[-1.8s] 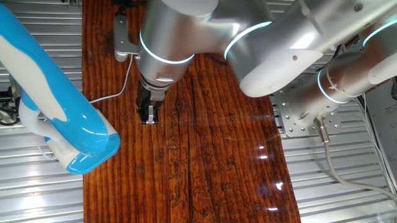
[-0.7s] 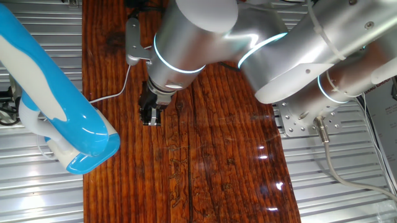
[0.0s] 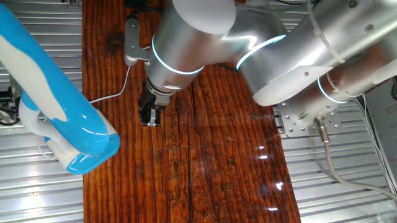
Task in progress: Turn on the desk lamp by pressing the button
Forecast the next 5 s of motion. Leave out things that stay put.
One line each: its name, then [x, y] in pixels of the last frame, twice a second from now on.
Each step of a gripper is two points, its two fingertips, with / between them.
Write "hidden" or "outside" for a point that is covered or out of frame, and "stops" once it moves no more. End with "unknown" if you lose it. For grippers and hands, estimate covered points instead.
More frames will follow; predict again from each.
gripper: [143, 117]/[143, 117] [140, 117]/[140, 117] [132, 119]/[132, 119] [124, 114]/[124, 114] [115, 117]/[115, 117] [110, 116]/[110, 116] [109, 117]/[109, 117] [105, 118]/[105, 118] stops

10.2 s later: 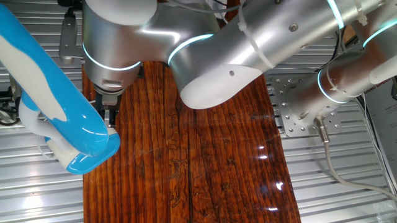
gripper: [105, 119]/[105, 119] [102, 120]/[102, 120] [102, 121]/[102, 121] [99, 122]/[99, 122] [100, 123]/[100, 123] [100, 124]/[100, 124] [101, 124]/[101, 124] [101, 124]/[101, 124] [99, 124]/[99, 124] [96, 117]/[96, 117] [93, 118]/[93, 118]

